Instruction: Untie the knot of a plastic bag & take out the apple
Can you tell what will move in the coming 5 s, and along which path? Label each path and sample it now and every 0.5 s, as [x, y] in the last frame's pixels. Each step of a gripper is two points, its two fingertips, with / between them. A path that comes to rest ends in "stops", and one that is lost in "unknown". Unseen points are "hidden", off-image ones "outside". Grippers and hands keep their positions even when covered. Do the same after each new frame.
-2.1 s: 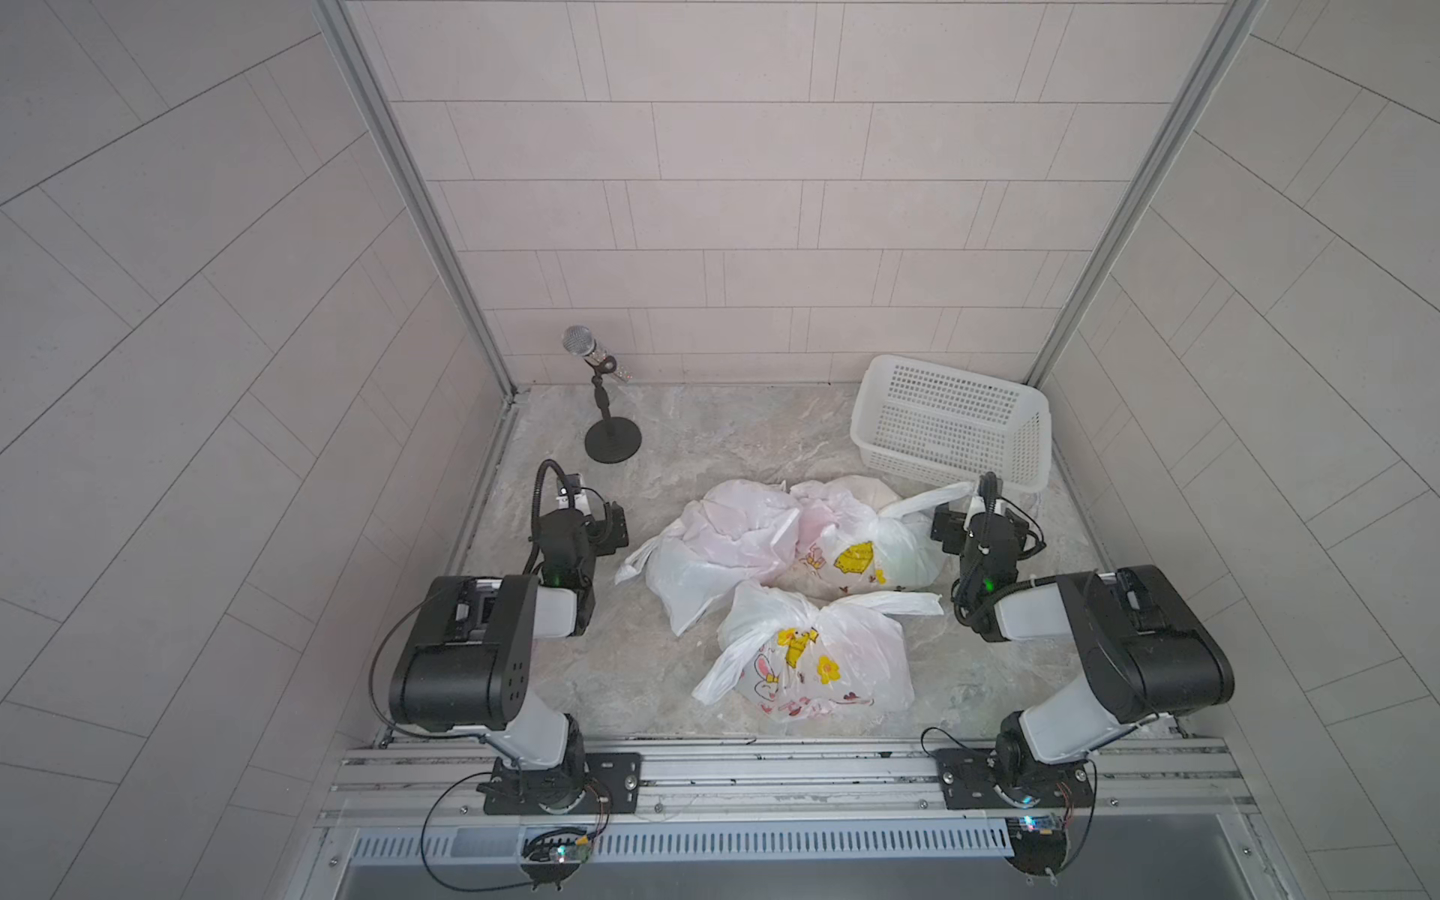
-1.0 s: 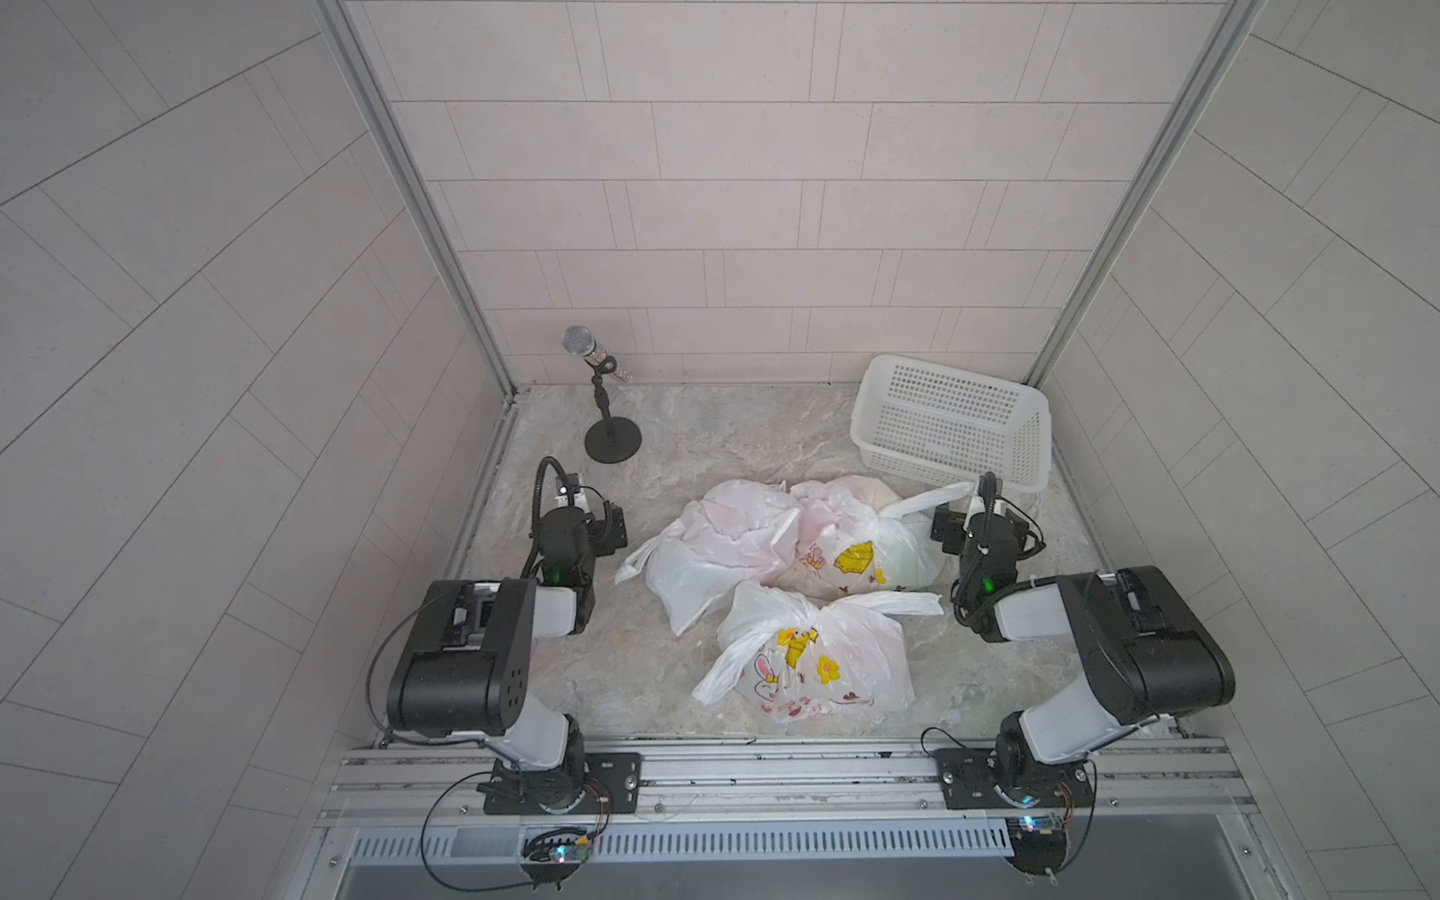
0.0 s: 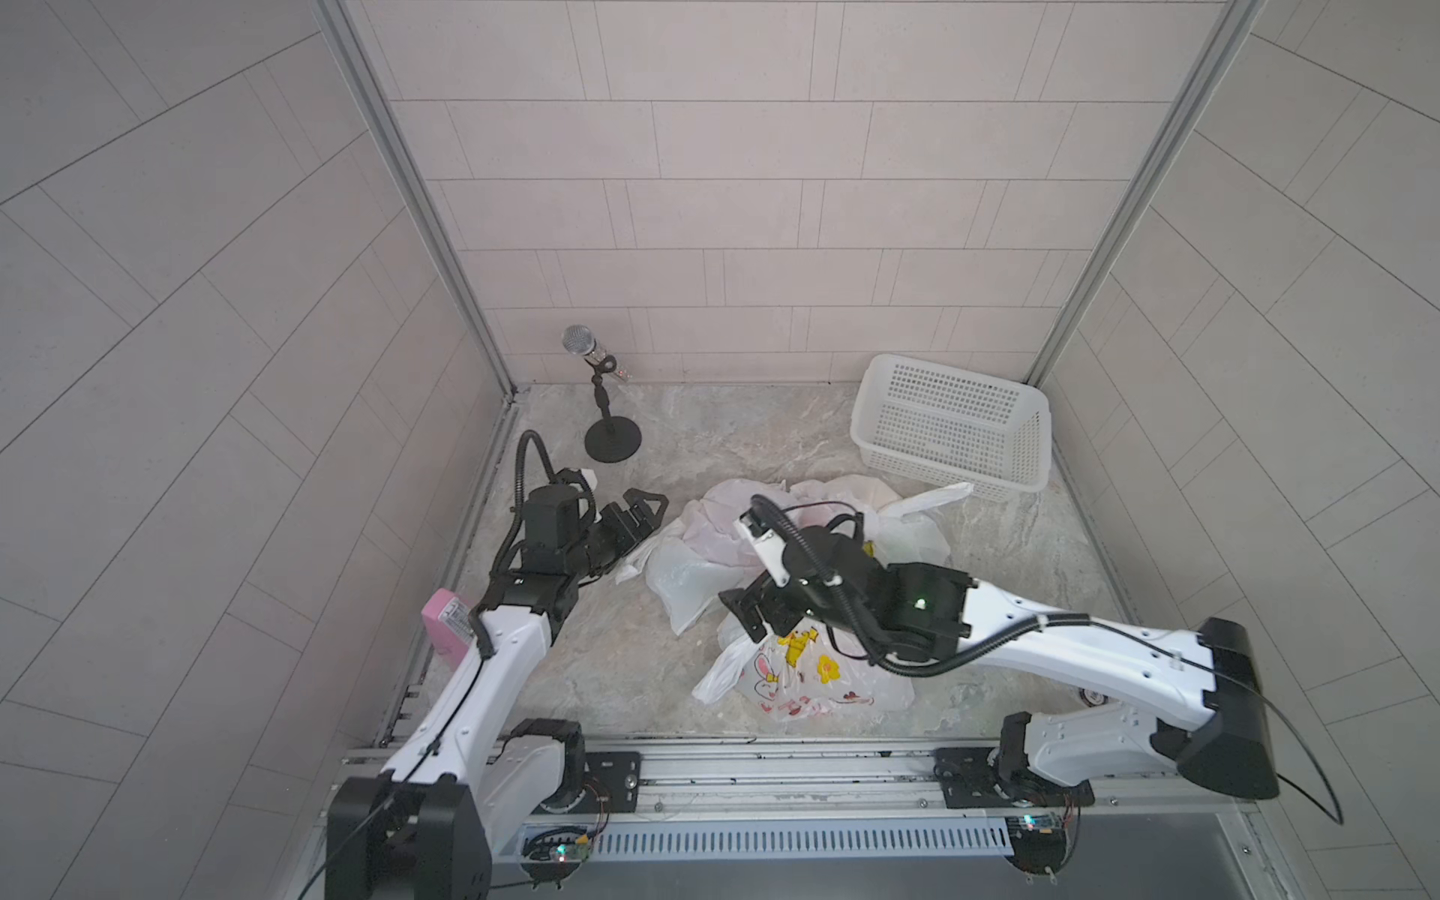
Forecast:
pinkish plastic bag: [718, 547] [718, 547] [723, 547] [734, 546] [756, 545] [747, 550] [716, 561] [736, 589] stops
white knotted bag with colourful cartoons: [819, 650] [821, 648] [844, 636] [901, 630] stops
left gripper: [634, 490]/[668, 502] [621, 507]/[651, 519] [652, 511]/[675, 529] [681, 516]/[698, 536] [709, 522]/[727, 544] [676, 501]/[702, 518] [608, 494]/[640, 508] [618, 511]/[650, 528] [640, 540]/[668, 557] [657, 569]/[680, 580] [698, 565]/[711, 575]
right gripper: [720, 596]/[754, 637] [768, 644]/[793, 681] [881, 610]/[891, 638] [897, 575]/[907, 607] [771, 586]/[792, 621] [735, 581]/[753, 613] [697, 587]/[717, 621] [763, 635]/[792, 671] [709, 608]/[743, 648] [714, 579]/[739, 611] [755, 575]/[770, 601]

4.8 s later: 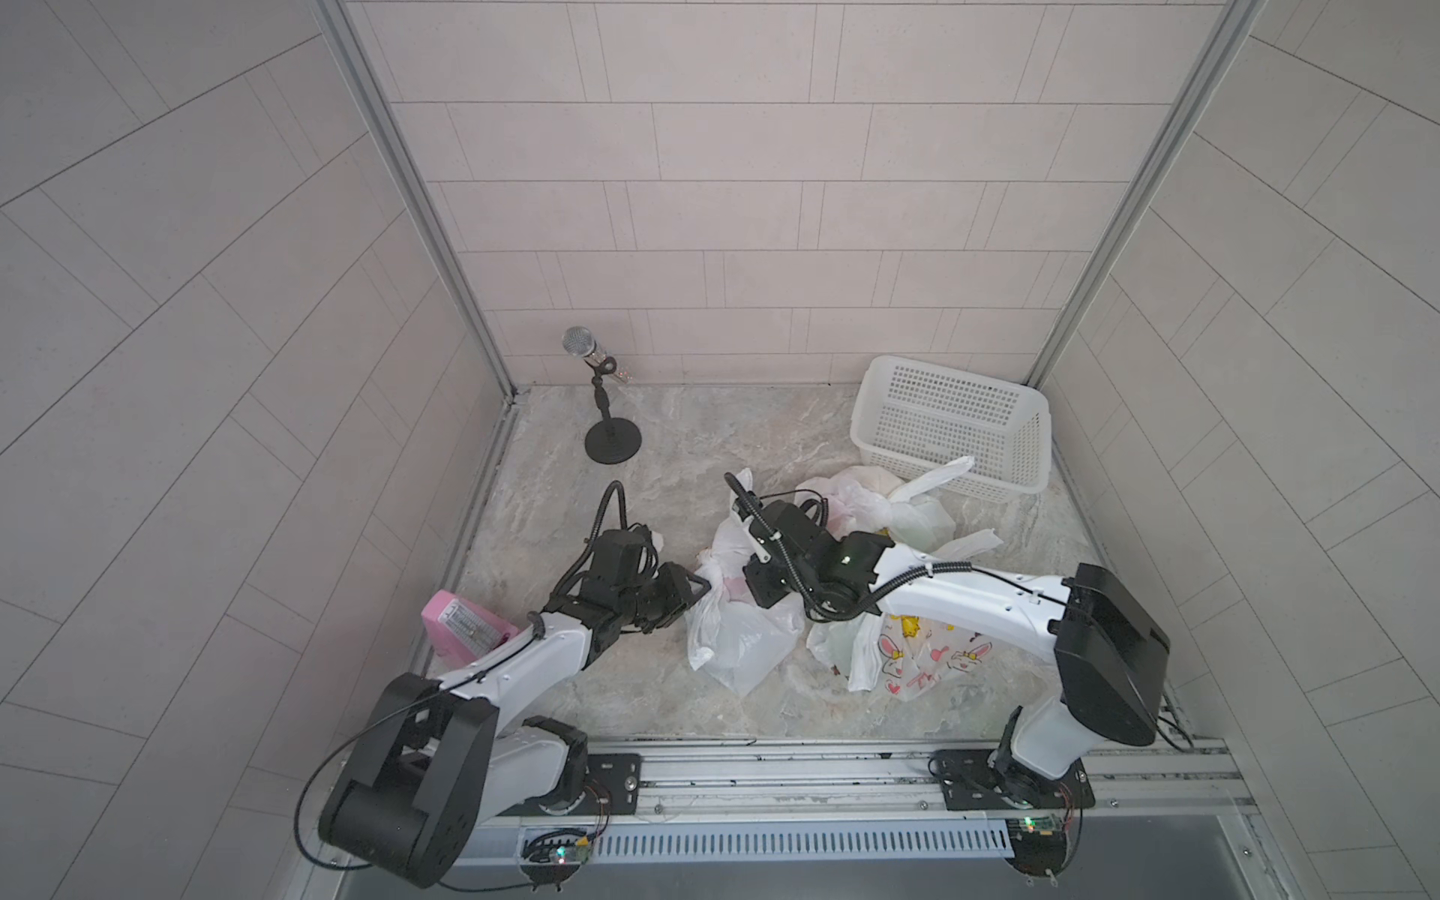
pinkish plastic bag: [749, 596] [741, 586] [736, 574] [739, 567] [741, 564] [743, 565] [745, 551] [744, 530] [743, 546] [744, 526] [752, 488]
left gripper: [695, 576]/[711, 587] [702, 547]/[710, 556] [705, 522]/[707, 529] [704, 516]/[706, 522] [706, 500]/[710, 508] [718, 496]/[724, 505] [712, 488]/[717, 497] [685, 462]/[690, 470] [688, 497]/[692, 504] [688, 471]/[692, 478] [686, 427]/[688, 434]
right gripper: [745, 569]/[760, 598] [771, 585]/[784, 604] [785, 583]/[797, 592] [782, 552]/[791, 563] [784, 532]/[793, 542] [788, 526]/[796, 535] [801, 515]/[809, 523] [810, 503]/[821, 516] [783, 524]/[804, 553] [799, 495]/[814, 513] [828, 461]/[835, 468]

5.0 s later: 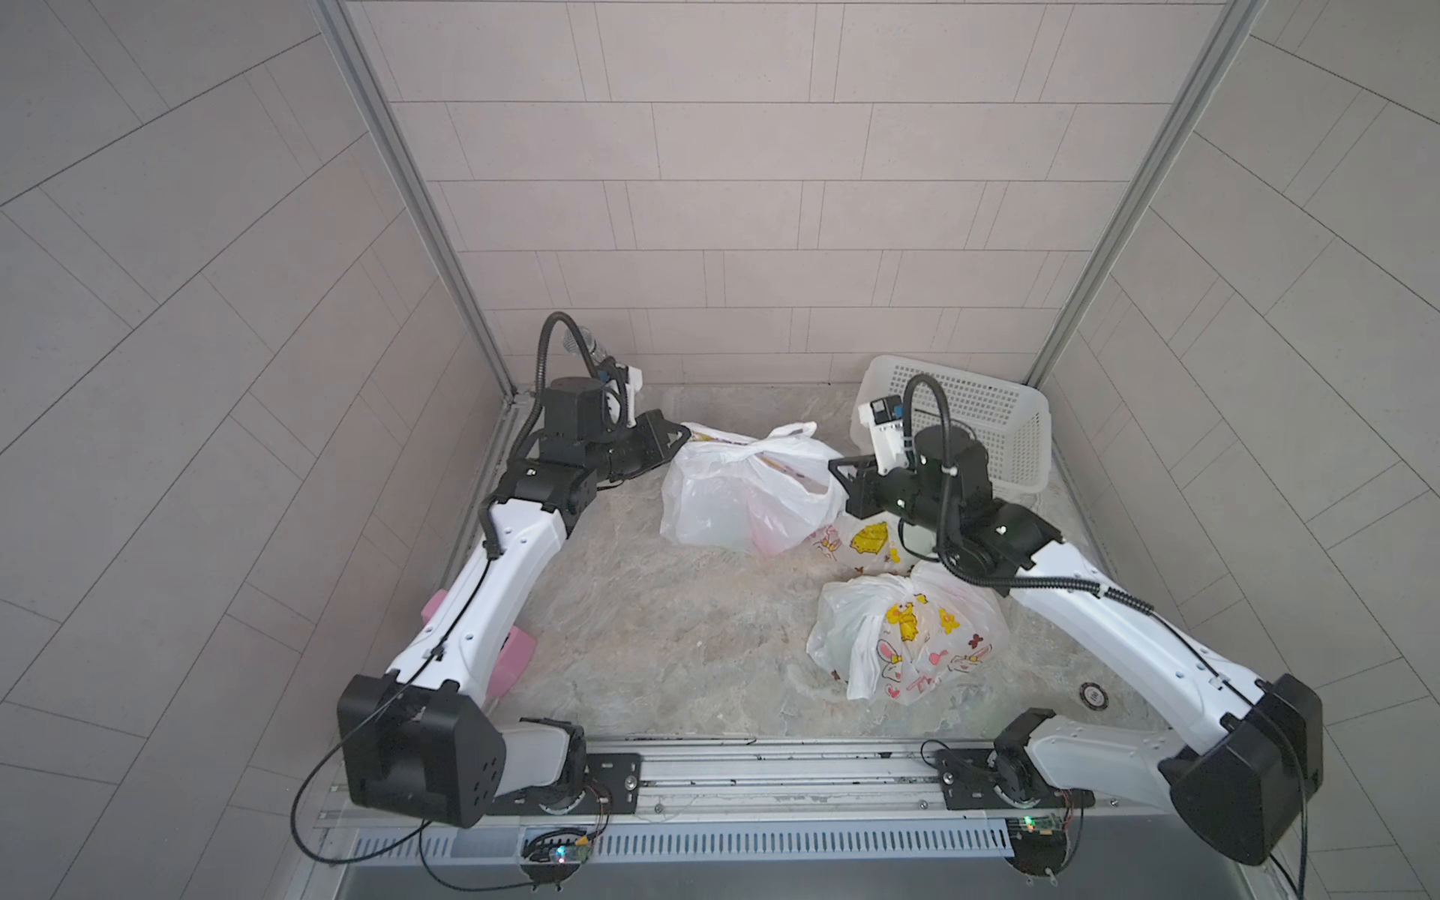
pinkish plastic bag: [752, 488] [758, 556] [747, 549] [749, 536] [755, 539] [760, 551] [760, 557] [762, 560] [763, 560] [763, 560] [750, 569]
left gripper: [686, 427]/[688, 434] [686, 502]/[688, 508] [675, 500]/[677, 506] [677, 484]/[679, 491] [693, 480]/[696, 488] [663, 463]/[676, 474] [691, 493]/[698, 508] [680, 506]/[694, 529] stops
right gripper: [828, 461]/[835, 468] [842, 556]/[848, 562] [790, 560]/[801, 571] [797, 511]/[809, 528] [824, 529]/[833, 541] [857, 557]/[879, 595] [806, 589]/[840, 631] [798, 619]/[834, 661] [805, 607]/[845, 651] [757, 585]/[793, 627] [729, 603]/[758, 639]

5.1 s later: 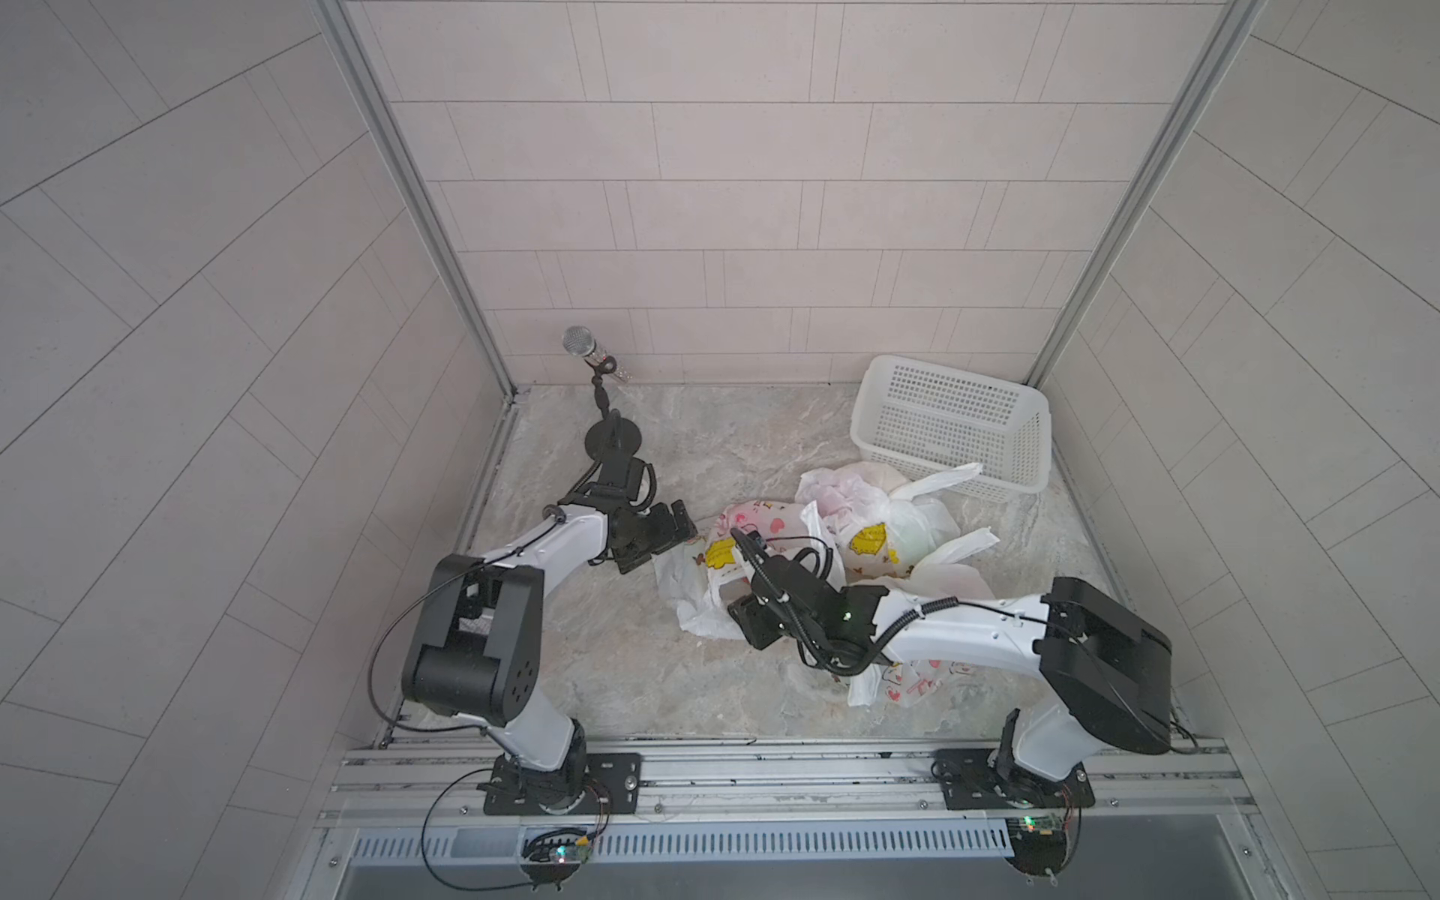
green apple: hidden hidden hidden hidden hidden hidden hidden [919, 446] [956, 425] [942, 431] [928, 438]
left gripper: [680, 502]/[695, 533] [673, 533]/[682, 551] [693, 518]/[700, 533] [693, 536]/[698, 551] [686, 542]/[691, 558] stops
right gripper: [727, 607]/[754, 643] [745, 621]/[770, 661] [751, 590]/[774, 630] [709, 601]/[727, 632] [693, 614]/[709, 643] [763, 552]/[783, 586] [833, 490]/[857, 529] [897, 436]/[924, 475] [940, 414]/[963, 430] [866, 511]/[888, 506] [791, 609]/[814, 581]

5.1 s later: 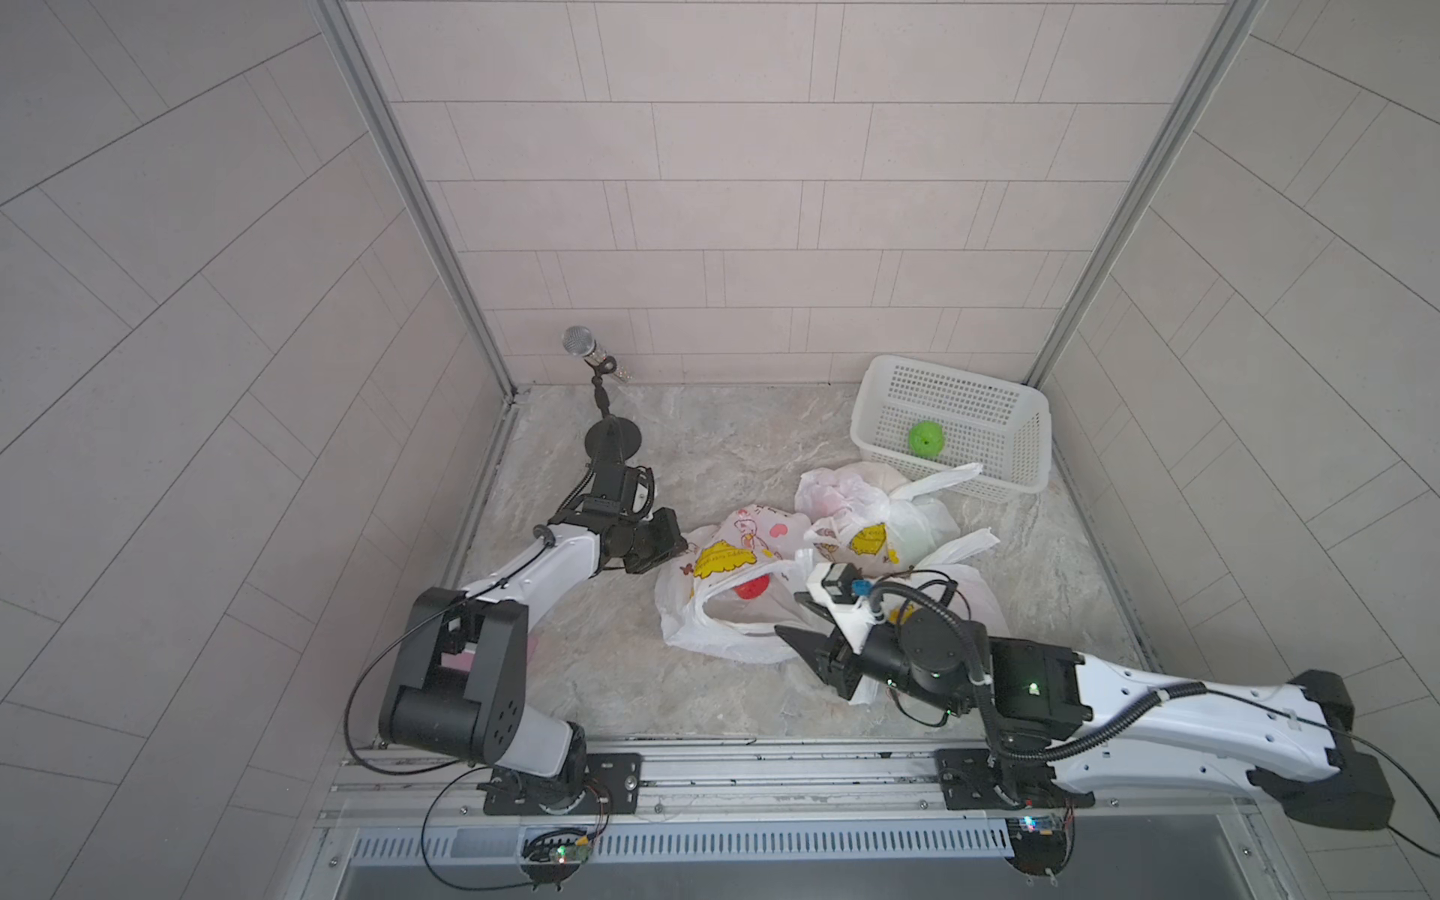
pinkish plastic bag: [749, 585] [745, 580] [736, 567] [735, 562] [739, 562] [738, 560] [728, 550] [729, 546] [739, 556] stops
red apple: [752, 580] [742, 583] hidden hidden hidden hidden hidden hidden [754, 560] [764, 564] [796, 545]
right gripper: [776, 628]/[799, 596] [747, 594]/[772, 632] [718, 580]/[729, 610] [727, 580]/[738, 615] [736, 590]/[757, 627] [736, 584]/[759, 621] [718, 551]/[724, 580] [714, 545]/[725, 573] [730, 557]/[750, 582] [746, 569]/[774, 585] [778, 550]/[807, 567]

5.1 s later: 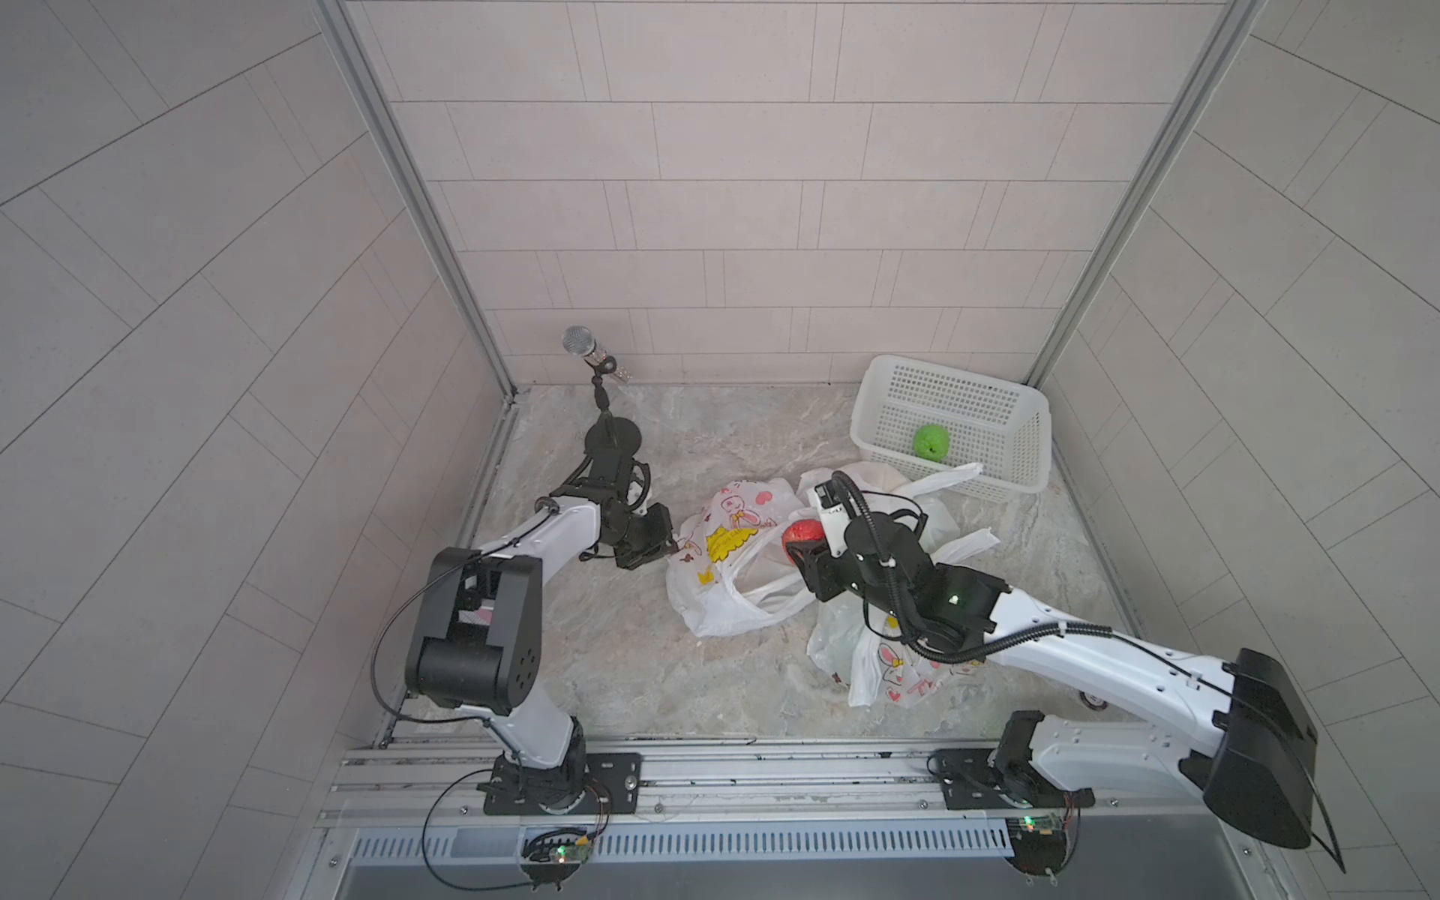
red apple: [803, 540] [983, 409] hidden [998, 460] [991, 471] stops
right gripper: [785, 544]/[814, 562] [958, 407]/[976, 441] [945, 415]/[964, 418] [890, 440]/[910, 430] [739, 525]/[766, 558] [734, 541]/[752, 574] [742, 513]/[761, 543] [727, 489]/[739, 519] [728, 487]/[742, 518] [743, 497]/[760, 529] [754, 508]/[774, 540]

